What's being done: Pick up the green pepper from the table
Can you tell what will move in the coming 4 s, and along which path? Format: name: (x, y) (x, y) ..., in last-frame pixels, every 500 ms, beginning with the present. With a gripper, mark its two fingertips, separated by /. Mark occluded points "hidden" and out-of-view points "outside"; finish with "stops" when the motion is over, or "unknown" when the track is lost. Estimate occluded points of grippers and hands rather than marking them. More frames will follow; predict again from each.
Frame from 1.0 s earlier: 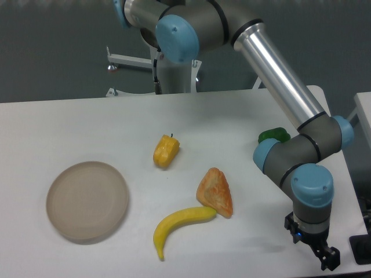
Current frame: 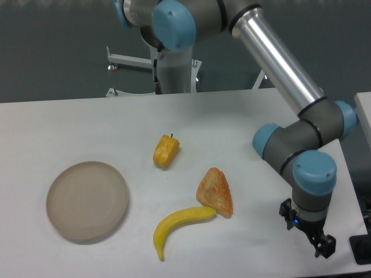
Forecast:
green pepper: hidden (274, 142) (274, 142) (274, 142) (274, 142) (273, 142) (273, 141) (272, 141) (285, 143)
gripper: (318, 253)/(293, 228) (311, 217)/(285, 193) (310, 175)/(288, 151) (296, 146)/(276, 124) (292, 143)/(273, 122) (289, 145)/(270, 124) (284, 147)/(266, 126) (277, 144)/(269, 135) (291, 147)/(283, 139)

